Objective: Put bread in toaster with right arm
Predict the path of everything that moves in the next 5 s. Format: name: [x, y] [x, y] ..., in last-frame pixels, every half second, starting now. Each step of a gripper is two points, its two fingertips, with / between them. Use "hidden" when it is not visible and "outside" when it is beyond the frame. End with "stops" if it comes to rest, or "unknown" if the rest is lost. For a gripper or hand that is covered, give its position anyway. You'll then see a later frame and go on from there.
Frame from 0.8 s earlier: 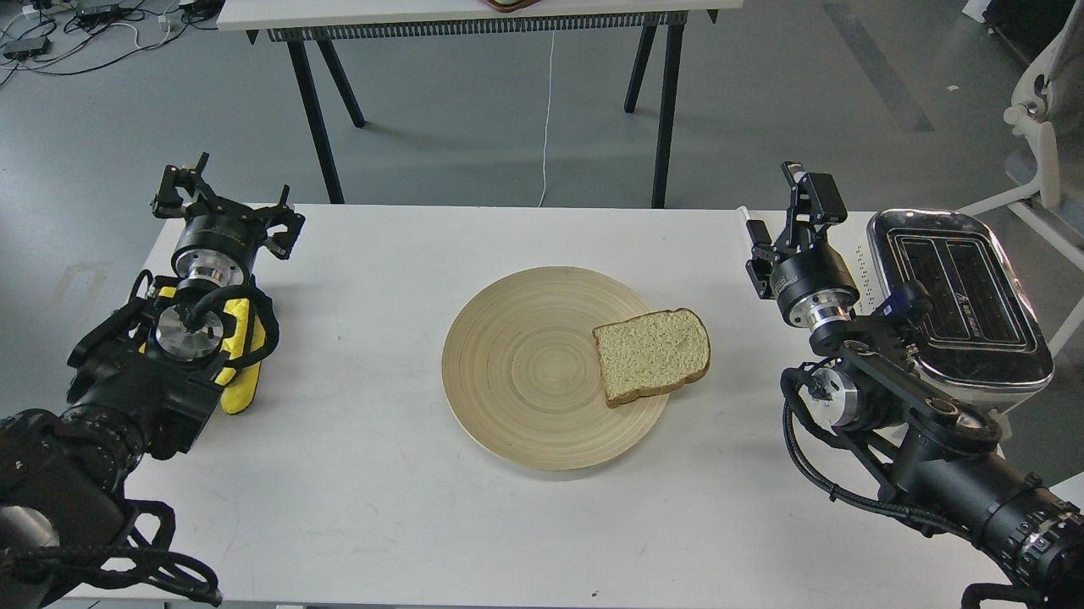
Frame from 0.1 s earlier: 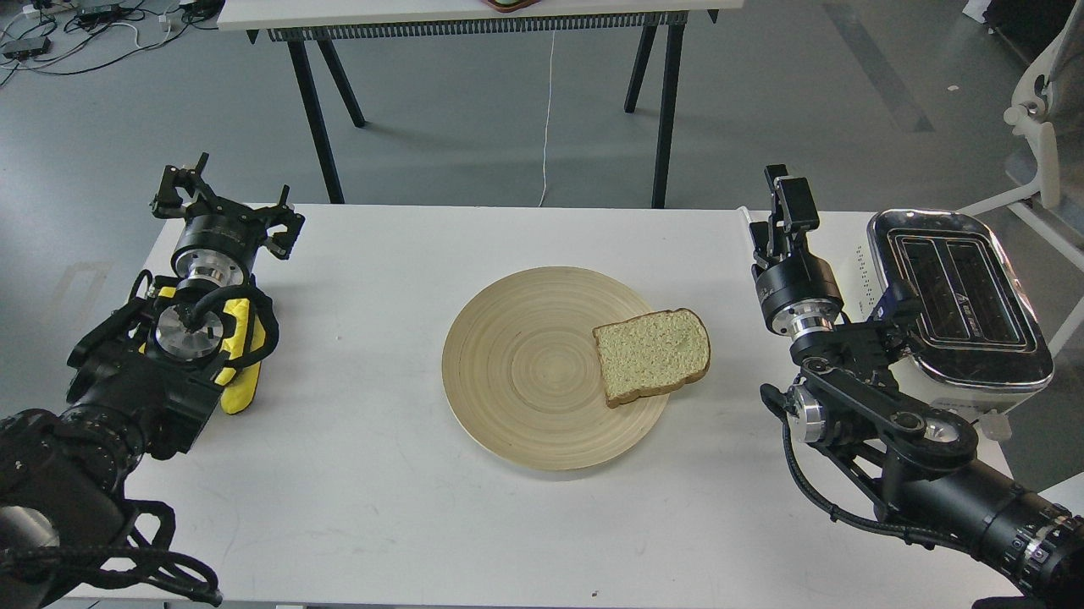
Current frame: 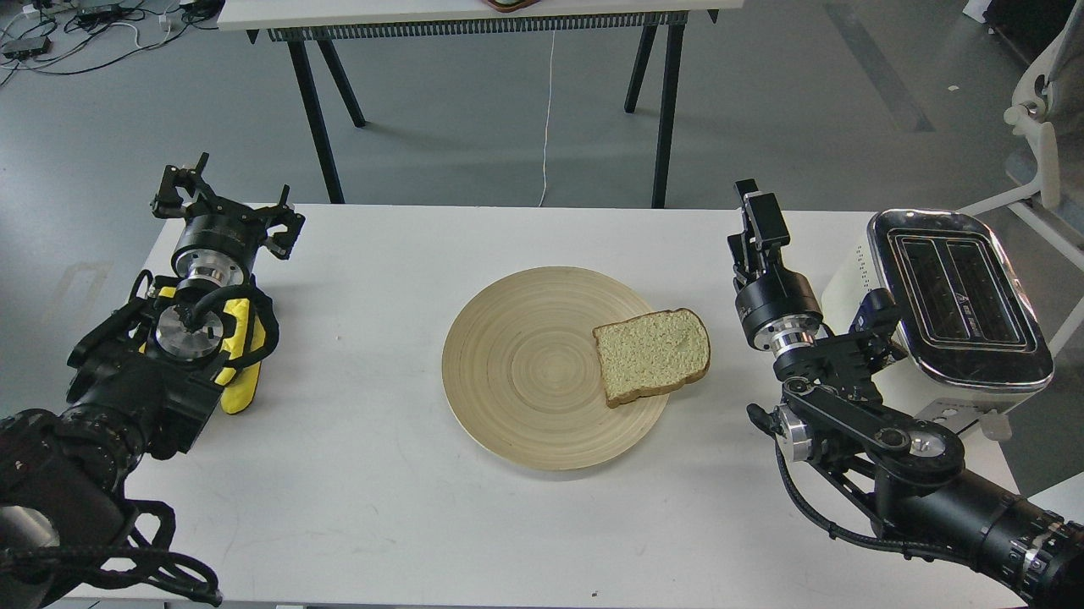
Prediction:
slice of bread: [650, 355] [650, 355] [650, 355] [650, 355] [650, 350] [696, 289] [972, 152] [1009, 218] [1011, 254] [987, 267] [950, 284]
robot's right gripper: [743, 190]/[736, 239] [735, 248]/[737, 292] [732, 290]/[737, 333] [703, 322]/[710, 353] [696, 334]/[698, 339] [724, 287]/[724, 287] [1042, 120]/[1042, 121] outside outside [1053, 238]/[1063, 250] [1021, 208]/[1046, 249]

